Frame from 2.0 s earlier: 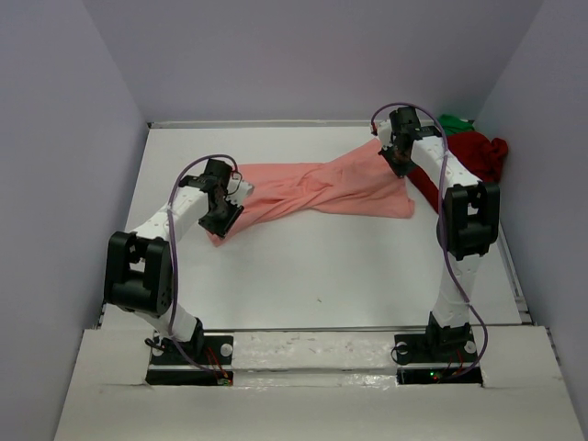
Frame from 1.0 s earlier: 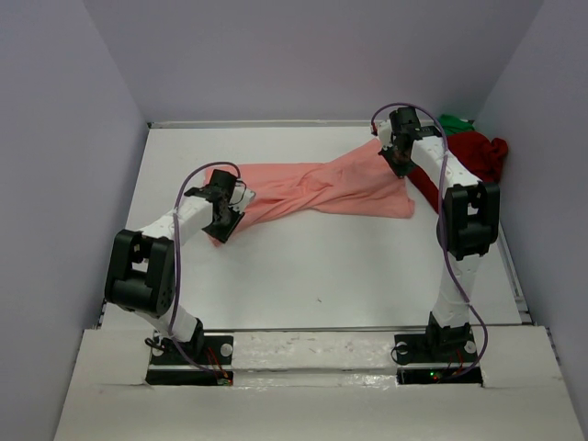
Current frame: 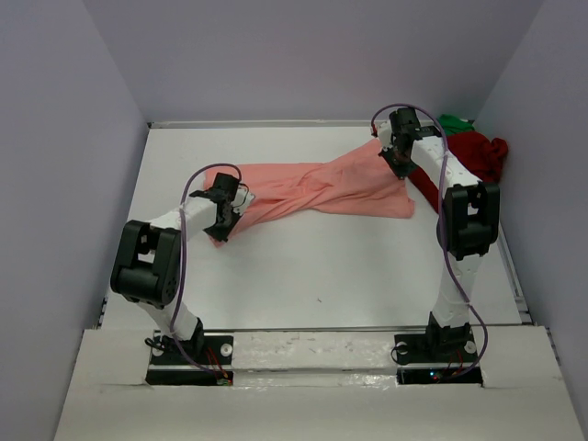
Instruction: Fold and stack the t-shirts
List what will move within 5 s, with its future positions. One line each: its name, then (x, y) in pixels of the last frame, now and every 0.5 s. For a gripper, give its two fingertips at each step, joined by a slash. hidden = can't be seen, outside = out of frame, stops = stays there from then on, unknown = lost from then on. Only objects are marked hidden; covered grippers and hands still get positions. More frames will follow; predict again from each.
left gripper: (220, 241)/(226, 243) (220, 243)/(224, 246) (222, 243)/(225, 245) (224, 246)/(227, 246) (226, 244)/(229, 245) (225, 232)/(229, 233) (222, 219)/(226, 220) (213, 198)/(217, 199) stops
right gripper: (400, 178)/(403, 177) (400, 178)/(403, 177) (400, 178)/(403, 177) (400, 178)/(403, 177) (400, 178)/(403, 177) (400, 178)/(403, 177) (399, 175)/(403, 175) (396, 162)/(400, 161) (390, 171)/(400, 166) (386, 181)/(399, 173) (387, 184)/(399, 177)

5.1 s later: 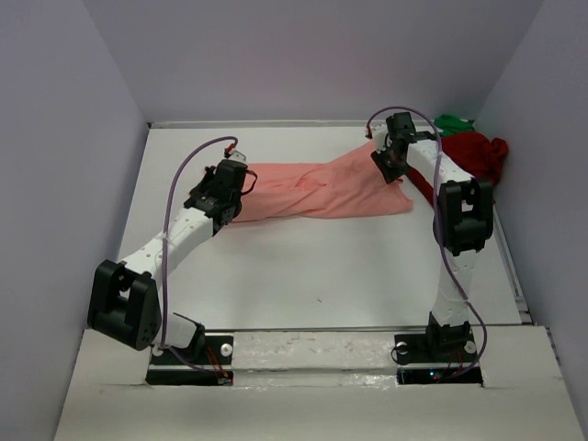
pink t-shirt: (312, 188) (312, 188) (306, 175) (300, 161) (299, 170) (298, 189) (296, 141) (294, 108) (294, 178) (298, 189) (301, 151)
left gripper: (211, 200)/(215, 201) (211, 200)/(215, 201) (196, 171)/(199, 173) (180, 143)/(183, 144) (159, 130)/(163, 132) (160, 116)/(163, 118) (152, 91)/(156, 93) (135, 78)/(138, 80) (140, 119)/(144, 121) (179, 110)/(183, 112) (176, 97)/(180, 99)
right gripper: (388, 184)/(399, 177) (392, 185)/(396, 183) (405, 154)/(409, 152) (418, 123)/(422, 122) (438, 111)/(442, 110) (434, 101)/(438, 100) (432, 78)/(435, 77) (446, 62)/(449, 61) (454, 93)/(457, 92) (408, 101)/(412, 100) (416, 86)/(420, 85)

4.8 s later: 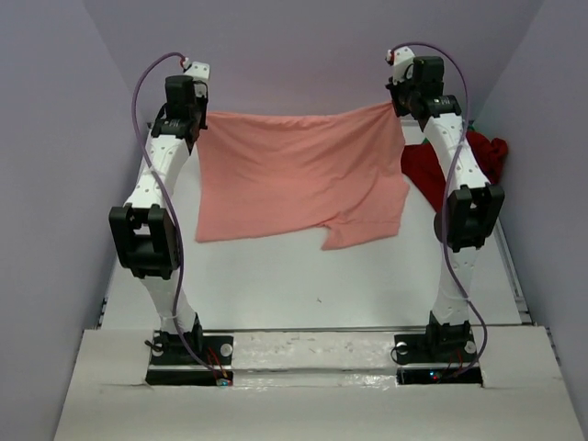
pink t-shirt: (303, 175) (297, 113) (316, 181) (326, 220) (326, 220) (326, 220) (326, 220) (311, 220) stops
left gripper: (201, 113)/(205, 115) (139, 74)/(143, 76) (145, 132)/(162, 136) (187, 181)/(209, 186) (214, 191)/(234, 196) (218, 198)/(234, 203) (217, 202)/(230, 207) (209, 195)/(215, 197) (214, 184)/(219, 185) (212, 195)/(222, 198) (211, 207)/(224, 210)
right gripper: (393, 105)/(397, 104) (450, 59)/(454, 58) (452, 97)/(471, 96) (415, 145)/(438, 140) (385, 170)/(407, 162) (382, 174)/(404, 166) (386, 173)/(407, 165) (390, 176)/(411, 167) (388, 184)/(410, 176) (389, 192)/(411, 183) (389, 197)/(411, 187)

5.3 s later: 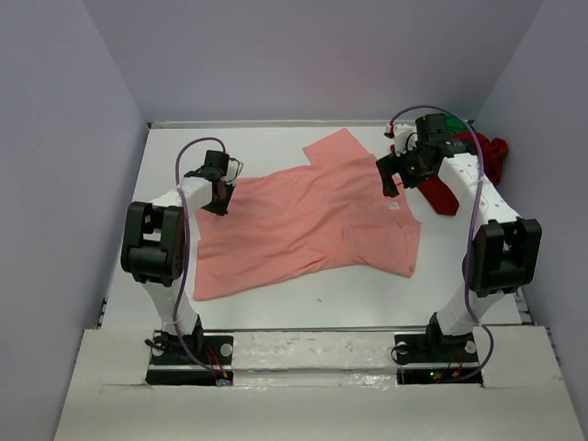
pink t-shirt: (308, 220) (302, 215) (288, 207) (279, 206) (279, 206) (282, 203) (285, 200) (295, 193) (300, 194) stops
left gripper: (211, 212)/(224, 216) (216, 197)/(221, 198) (202, 180)/(212, 184) (182, 187)/(202, 194) (154, 218)/(180, 221) (133, 224)/(173, 225) (114, 223)/(169, 224) (118, 225)/(172, 227) (124, 223)/(175, 224) (142, 223)/(183, 225) (159, 232)/(189, 234)
right gripper: (389, 197)/(411, 187) (388, 198)/(410, 189) (386, 195)/(408, 186) (375, 189)/(396, 179) (350, 187)/(368, 175) (347, 182)/(362, 171) (348, 176)/(361, 166) (356, 169)/(368, 161) (375, 165)/(389, 156) (388, 202)/(403, 192) (385, 220)/(401, 211)

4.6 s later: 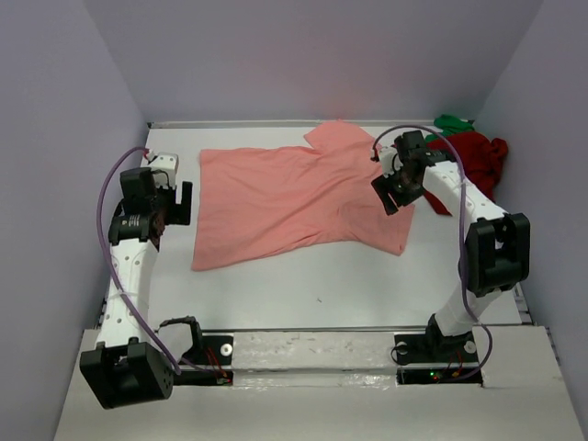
left gripper: (147, 223)/(185, 225) (161, 234)/(190, 237) (171, 241)/(193, 246) stops
right gripper: (390, 214)/(405, 205) (384, 221)/(399, 213) (380, 220)/(395, 213) (380, 213)/(392, 206) (384, 211)/(391, 207) (388, 208)/(392, 206) (389, 208)/(396, 204) (391, 213)/(402, 206) (395, 216)/(405, 210) (395, 218)/(404, 213) (396, 218)/(400, 216)

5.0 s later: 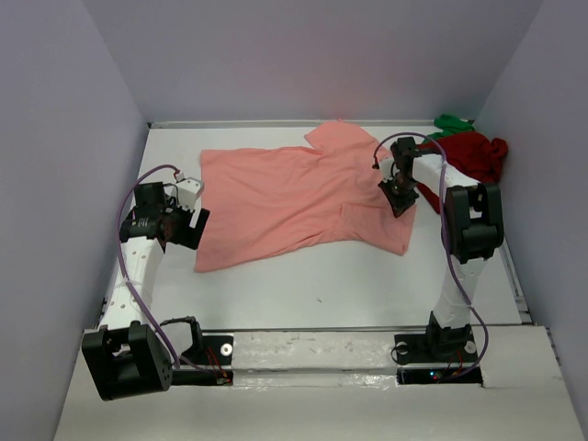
left gripper: (173, 243)/(194, 249) (173, 243)/(194, 249) (171, 245)/(192, 254) (167, 253)/(185, 266) (170, 255)/(184, 271) (176, 260)/(187, 276) (183, 267)/(191, 284) (187, 273)/(193, 290) (189, 271)/(194, 286) (190, 269)/(195, 283) (190, 266)/(195, 279)
right gripper: (396, 218)/(400, 216) (397, 217)/(400, 216) (398, 207)/(401, 206) (398, 198)/(401, 197) (397, 200)/(400, 199) (398, 202)/(400, 201) stops

